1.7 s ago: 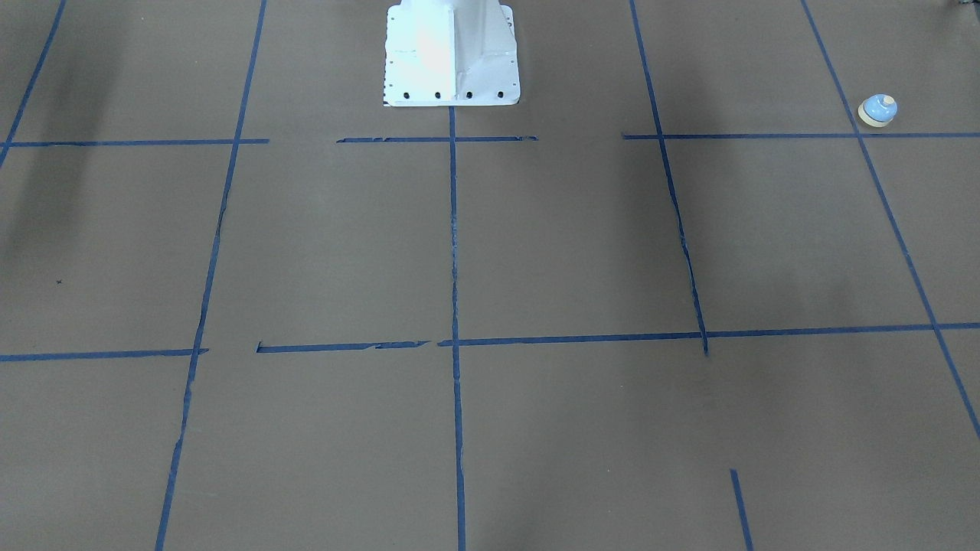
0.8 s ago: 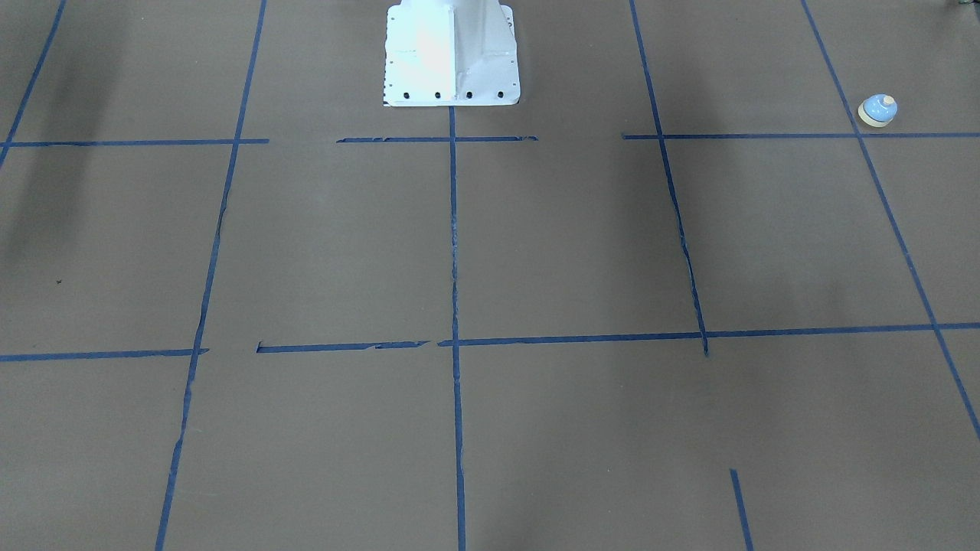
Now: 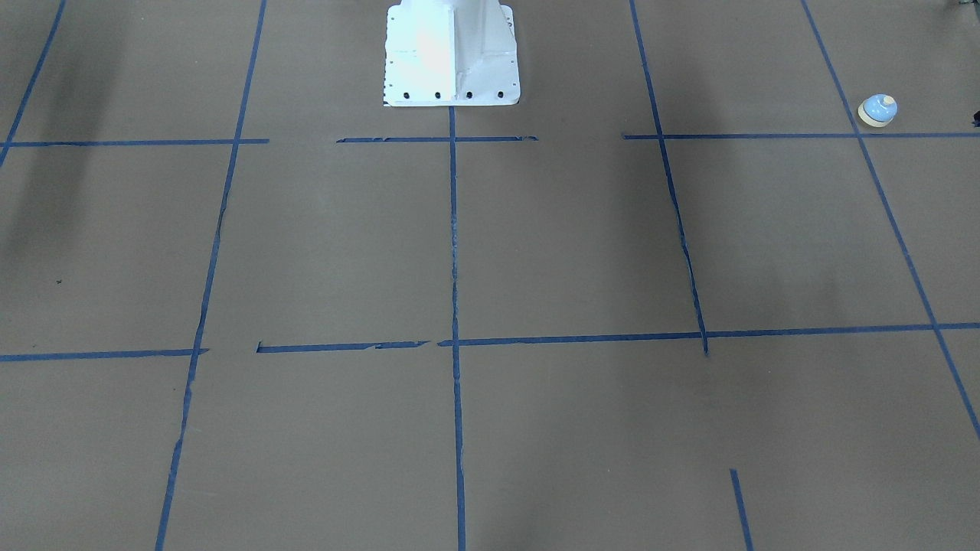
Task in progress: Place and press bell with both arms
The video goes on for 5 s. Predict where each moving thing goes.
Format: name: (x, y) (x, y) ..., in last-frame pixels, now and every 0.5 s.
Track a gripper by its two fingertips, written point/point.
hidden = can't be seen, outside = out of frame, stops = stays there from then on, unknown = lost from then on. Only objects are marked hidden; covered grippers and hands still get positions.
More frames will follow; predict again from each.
light blue bell: (877, 110) (877, 110) (877, 110) (877, 110) (877, 110) (877, 110) (877, 110) (874, 110) (857, 112) (841, 113) (797, 134)
robot's left gripper: outside/(978, 124) (972, 134)/(918, 122) (940, 128)/(890, 118) (924, 132)/(879, 128) (915, 125)/(873, 118) (911, 119)/(870, 112) (904, 116)/(863, 108) (900, 116)/(860, 107) (891, 117)/(860, 110) (862, 121)/(836, 108) (801, 143)/(777, 127)

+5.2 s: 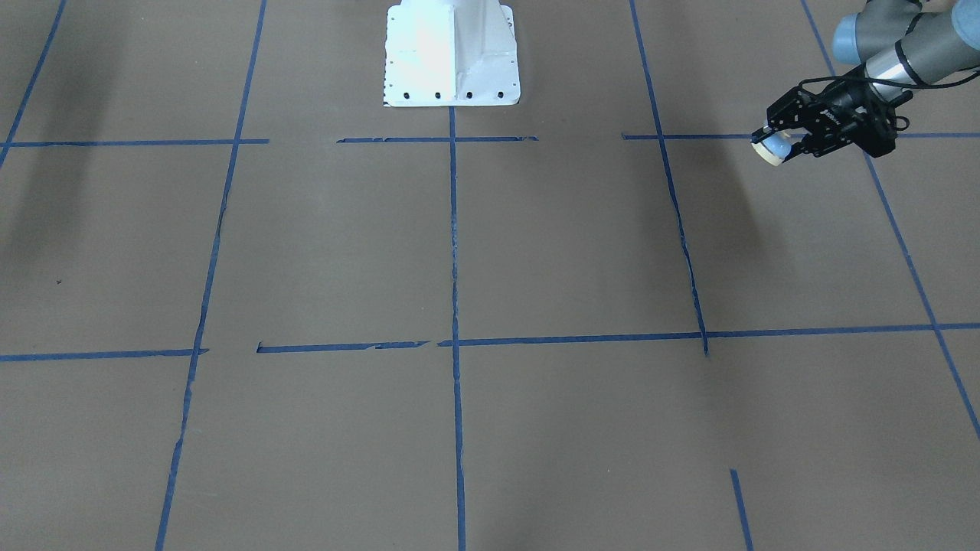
light blue bell: (773, 147) (691, 177) (608, 206) (547, 231) (510, 250) (474, 269) (450, 282) stops
robot's left gripper: (774, 160)/(750, 143) (710, 200)/(684, 183) (612, 226)/(580, 217) (515, 231)/(478, 232) (477, 256)/(439, 262) (469, 271)/(432, 279) (470, 271)/(432, 280) (471, 270)/(431, 279) (475, 265)/(422, 277) (519, 223)/(465, 231) (560, 193)/(507, 199)
robot's right gripper: outside outside outside outside outside outside outside outside outside outside (118, 171)/(57, 190)

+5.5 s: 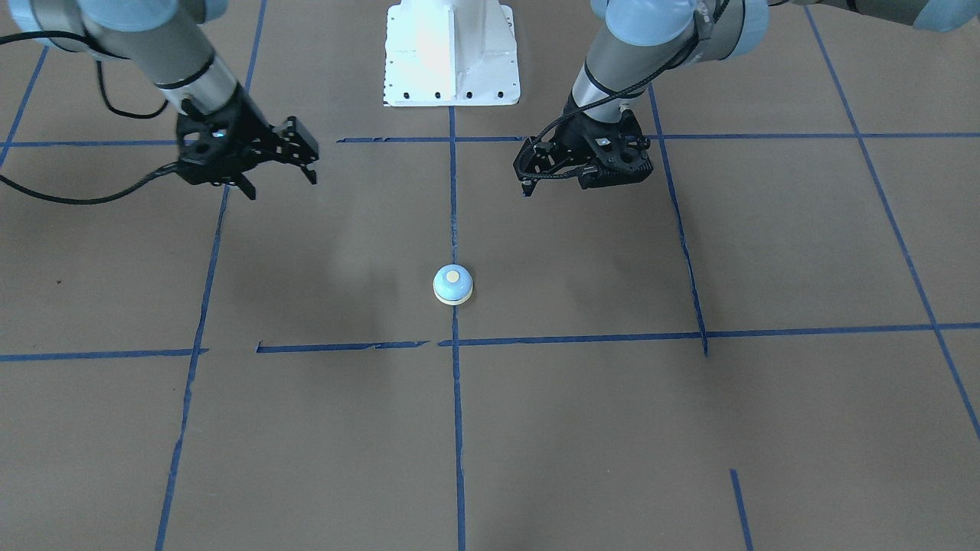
robot's left gripper: (579, 186)/(527, 192) (605, 160)/(554, 164) (630, 136)/(580, 138) (631, 133)/(581, 135) (632, 132)/(582, 135) (633, 133)/(583, 135) (633, 132)/(583, 135) (633, 132)/(584, 135) (634, 133)/(584, 136) (652, 138)/(602, 141) (716, 139)/(663, 136)
robot's right gripper: (311, 183)/(255, 198) (431, 226)/(376, 232) (440, 264)/(423, 264) (444, 268)/(444, 268) (447, 271)/(447, 271) (453, 278)/(453, 278) (451, 282)/(451, 282) (463, 278)/(463, 278) (423, 253)/(423, 253) (301, 212)/(292, 213) (164, 188)/(113, 197)

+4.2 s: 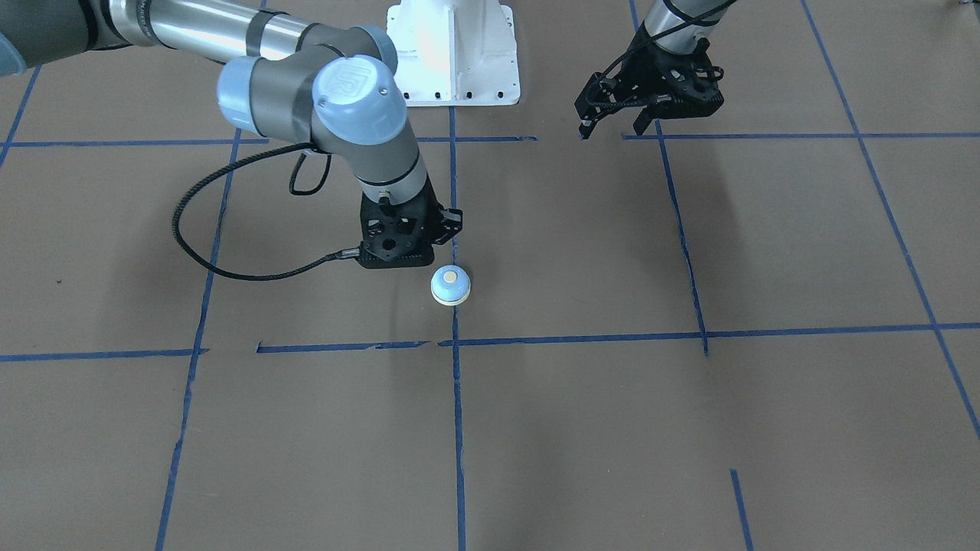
robot's left gripper: (637, 134)/(588, 137) (672, 140)/(621, 141) (766, 133)/(711, 128) (915, 129)/(858, 114) outside/(978, 109) outside outside/(978, 125) outside/(971, 130) outside/(966, 116) outside/(964, 112) outside/(963, 111)
robot's right gripper: (372, 235)/(372, 235) (247, 202)/(220, 206) (84, 173)/(19, 186) outside outside outside stops

